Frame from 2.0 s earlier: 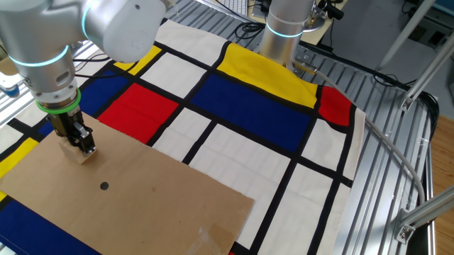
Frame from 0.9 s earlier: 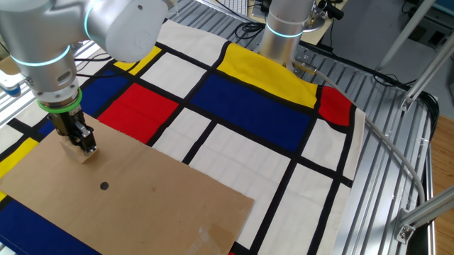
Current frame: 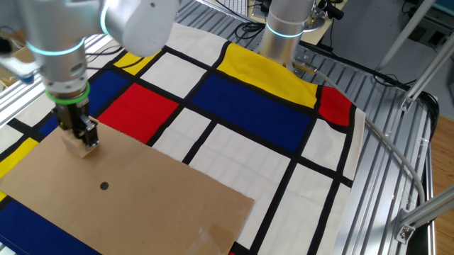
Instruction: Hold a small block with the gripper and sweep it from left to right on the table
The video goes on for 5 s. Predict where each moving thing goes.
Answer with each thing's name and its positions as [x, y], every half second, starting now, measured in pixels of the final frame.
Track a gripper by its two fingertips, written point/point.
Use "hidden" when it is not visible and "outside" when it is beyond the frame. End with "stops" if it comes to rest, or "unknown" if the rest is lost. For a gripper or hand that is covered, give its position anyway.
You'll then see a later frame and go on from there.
gripper: [90, 146]/[75, 135] [88, 146]/[73, 136] [88, 146]/[73, 136] [88, 146]/[73, 135] [87, 144]/[72, 134] [87, 144]/[72, 134] [87, 144]/[72, 133] [87, 144]/[71, 133] [87, 144]/[71, 133] [91, 145]/[66, 127] [91, 145]/[65, 127]

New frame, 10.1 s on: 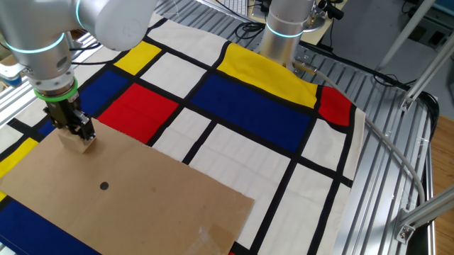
small wooden block: [77, 138] [77, 138] [77, 138] [78, 138] [83, 138] [84, 139] [86, 140] [87, 142] [89, 143] stops
gripper: [87, 142]/[70, 135] [88, 142]/[71, 134] [88, 143]/[72, 134] [90, 142]/[74, 134] [93, 142]/[77, 134] [94, 144]/[78, 135] [96, 145]/[80, 136] [97, 146]/[82, 137] [99, 148]/[83, 138] [101, 149]/[86, 139] [103, 150]/[87, 141]

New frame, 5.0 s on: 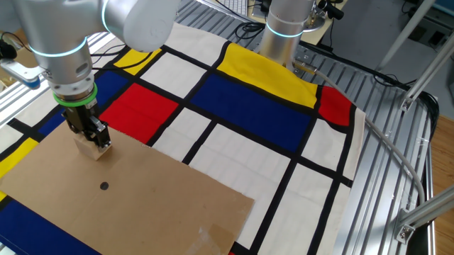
small wooden block: [92, 145] [92, 145] [96, 148] [96, 148] [96, 148] [101, 152] [103, 154] [104, 156] [105, 157] [107, 159] [108, 160]
gripper: [105, 151]/[89, 142] [107, 153]/[91, 143] [109, 154]/[93, 144] [110, 156]/[95, 146] [111, 157]/[96, 147] [112, 159]/[97, 148] [114, 160]/[99, 150] [115, 162]/[100, 151] stops

